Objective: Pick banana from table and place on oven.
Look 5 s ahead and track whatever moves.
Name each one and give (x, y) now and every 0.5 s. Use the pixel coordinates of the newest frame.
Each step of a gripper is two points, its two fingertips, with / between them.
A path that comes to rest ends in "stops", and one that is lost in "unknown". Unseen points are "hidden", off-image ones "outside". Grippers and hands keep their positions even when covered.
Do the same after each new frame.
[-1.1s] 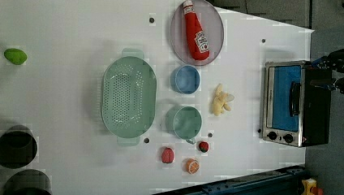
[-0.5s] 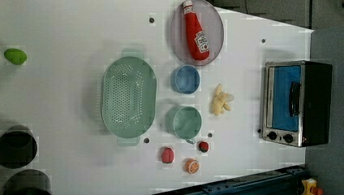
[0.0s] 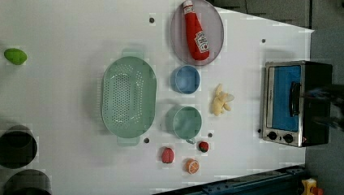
peeled plush banana: (221, 100) (221, 100) (221, 100) (221, 100) (223, 99) (229, 100) (253, 98) (303, 92) hidden hidden (342, 106)
black robot gripper: (301, 95)/(311, 120) (241, 102)/(256, 119) (229, 89)/(241, 106) (218, 95)/(230, 111) (215, 105)/(223, 114) (222, 106)/(228, 112) (244, 105)/(250, 111) (291, 99)/(301, 109) outside outside (336, 111)/(342, 117)

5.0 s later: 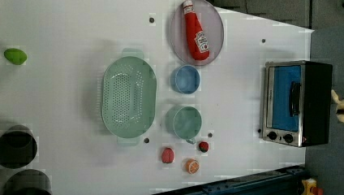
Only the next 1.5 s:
peeled plush banana: (342, 106) (322, 102) stops
black robot gripper: (336, 111)/(342, 117) (328, 101)/(335, 103) (331, 97)/(341, 99) outside

